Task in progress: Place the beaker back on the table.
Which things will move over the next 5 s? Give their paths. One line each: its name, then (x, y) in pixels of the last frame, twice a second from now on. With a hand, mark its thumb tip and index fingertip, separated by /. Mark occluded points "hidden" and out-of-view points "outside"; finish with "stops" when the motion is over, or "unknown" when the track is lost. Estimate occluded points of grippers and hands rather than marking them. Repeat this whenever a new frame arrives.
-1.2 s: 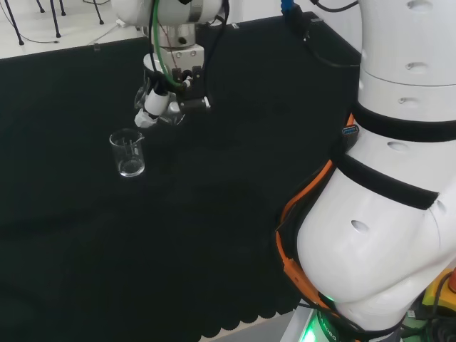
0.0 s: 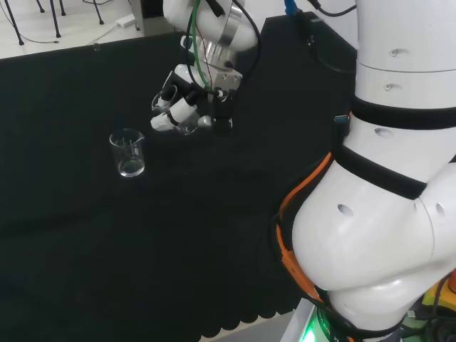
clear glass beaker: (175, 111) (175, 119) (174, 126) (178, 131) (183, 133) (182, 134) (182, 134) (183, 133) (184, 135) stops
white and black robot hand: (153, 125)/(158, 102) (152, 130)/(157, 108) (152, 135)/(157, 115) (155, 139)/(160, 120) (160, 138)/(165, 121) (159, 140)/(164, 123) (159, 140)/(164, 124) (160, 139)/(166, 122) (161, 141)/(167, 124) (162, 141)/(166, 120) (166, 136)/(167, 108)

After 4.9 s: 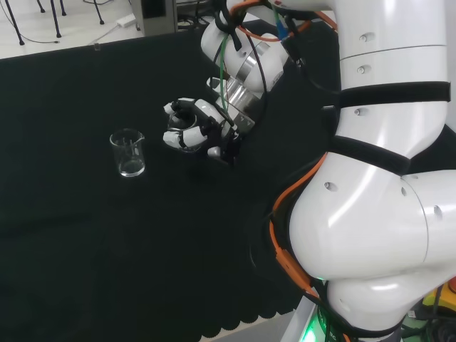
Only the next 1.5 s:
white and black robot hand: (165, 138)/(166, 109) (167, 131)/(170, 102) (170, 119)/(175, 89) (172, 110)/(179, 77)

